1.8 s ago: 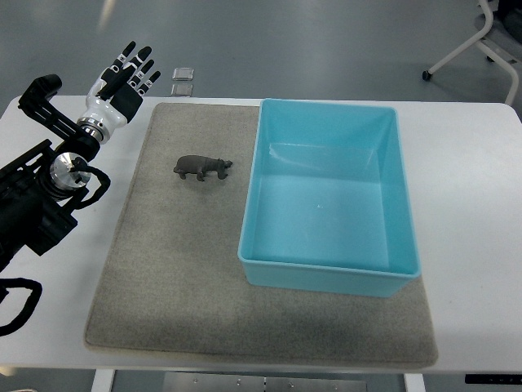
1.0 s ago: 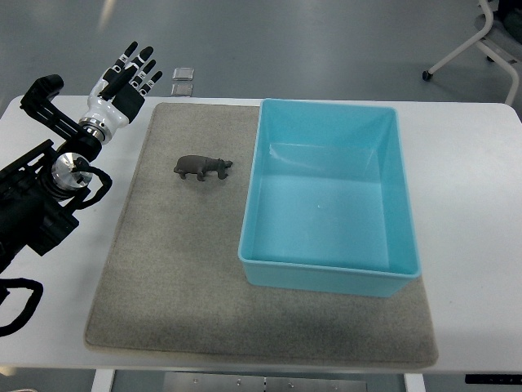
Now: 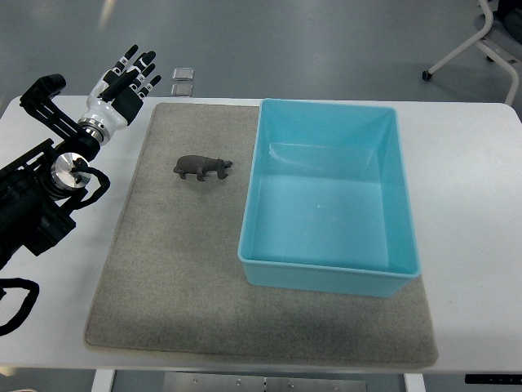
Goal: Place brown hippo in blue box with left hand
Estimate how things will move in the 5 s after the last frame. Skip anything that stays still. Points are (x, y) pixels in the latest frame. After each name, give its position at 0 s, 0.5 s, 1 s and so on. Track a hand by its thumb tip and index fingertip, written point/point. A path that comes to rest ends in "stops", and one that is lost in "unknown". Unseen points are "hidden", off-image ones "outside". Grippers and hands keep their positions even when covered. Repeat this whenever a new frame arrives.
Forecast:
brown toy hippo: (202, 167) (202, 167) (202, 167) (202, 167) (203, 168) (203, 168) (203, 167) (204, 164) (208, 154) (213, 143) (231, 100)
black and white robot hand: (153, 53)/(136, 46) (175, 89)/(168, 61) (198, 124)/(199, 76) (203, 152)/(219, 97) (198, 171)/(228, 118) (196, 182)/(231, 131) (197, 184)/(229, 142) (198, 179)/(225, 147) (201, 166)/(224, 141) (205, 151)/(223, 134) (222, 110)/(240, 90)

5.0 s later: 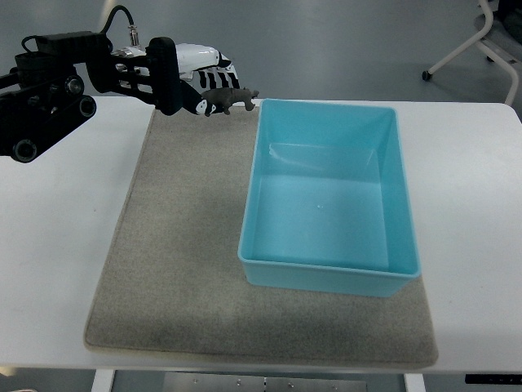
brown toy hippo: (229, 100) (277, 116) (315, 144) (329, 176) (328, 195) (327, 212) stops
black and white robot hand: (220, 109)/(238, 90) (265, 126)/(288, 106) (302, 154)/(327, 134) (317, 185)/(342, 167) (312, 201)/(346, 171) (303, 212)/(360, 158) (304, 187)/(354, 128) (287, 145)/(321, 77) (256, 102)/(270, 42) (225, 63)/(216, 21) (193, 24)/(163, 0)

